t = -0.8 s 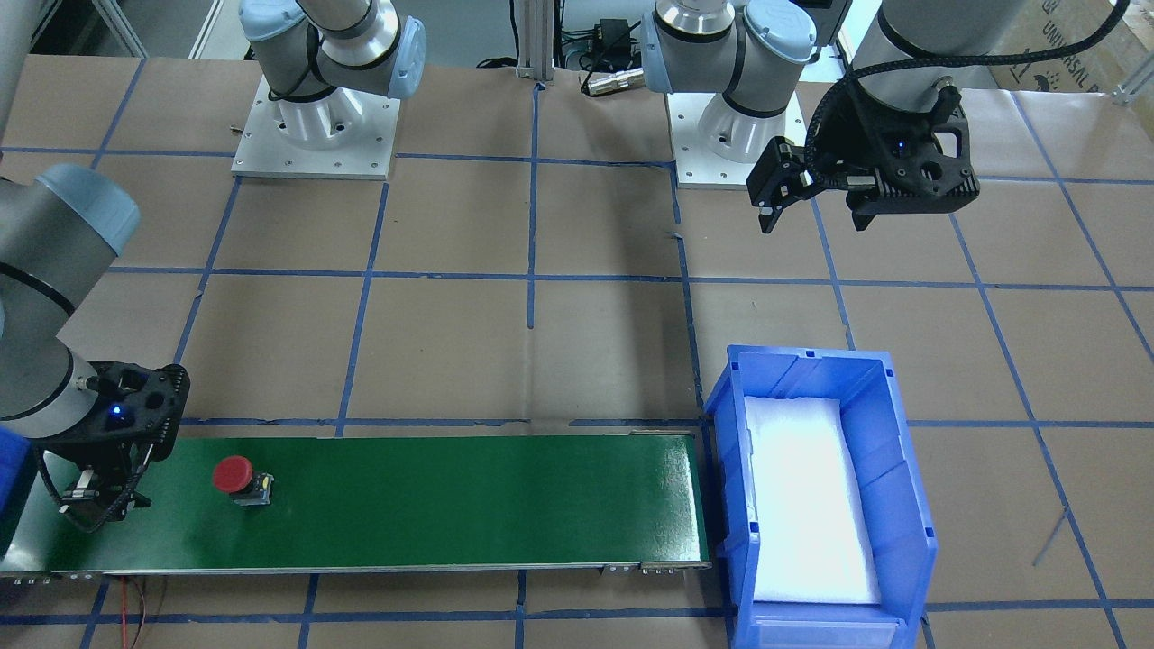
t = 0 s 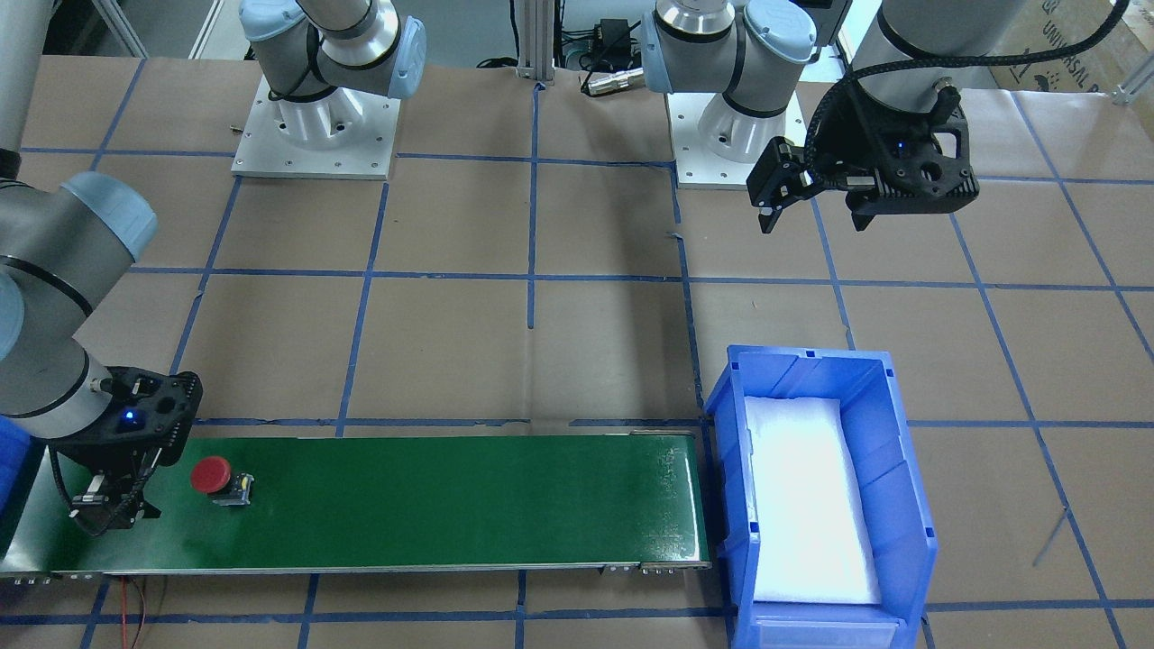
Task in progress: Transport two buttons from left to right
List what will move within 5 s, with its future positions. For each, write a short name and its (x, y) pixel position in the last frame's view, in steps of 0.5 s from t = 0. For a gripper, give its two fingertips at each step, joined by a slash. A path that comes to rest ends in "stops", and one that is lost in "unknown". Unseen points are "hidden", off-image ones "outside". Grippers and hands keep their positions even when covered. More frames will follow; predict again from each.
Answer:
red push button: (220, 481) (208, 481) (196, 481) (184, 481) (172, 481) (150, 481) (100, 480) (69, 480) hidden hidden hidden
robot's right gripper: (181, 438)/(155, 511) (183, 437)/(157, 510) (189, 438)/(166, 510) (191, 439)/(168, 511) (191, 440)/(169, 511) (188, 450)/(171, 505) (162, 464)/(153, 493) (20, 464)/(6, 496) outside outside outside

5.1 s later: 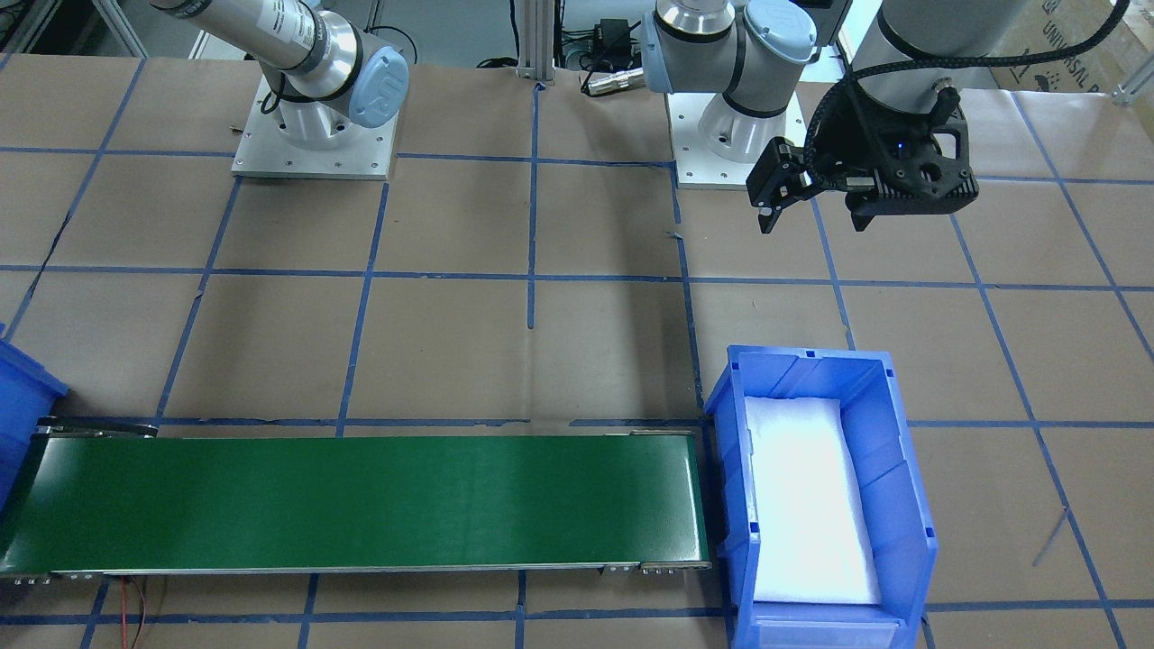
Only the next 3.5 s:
robot's right gripper: outside outside outside outside (62, 179)/outside (272, 185)/(196, 242) (314, 211)/(214, 237) (322, 228)/(224, 226)

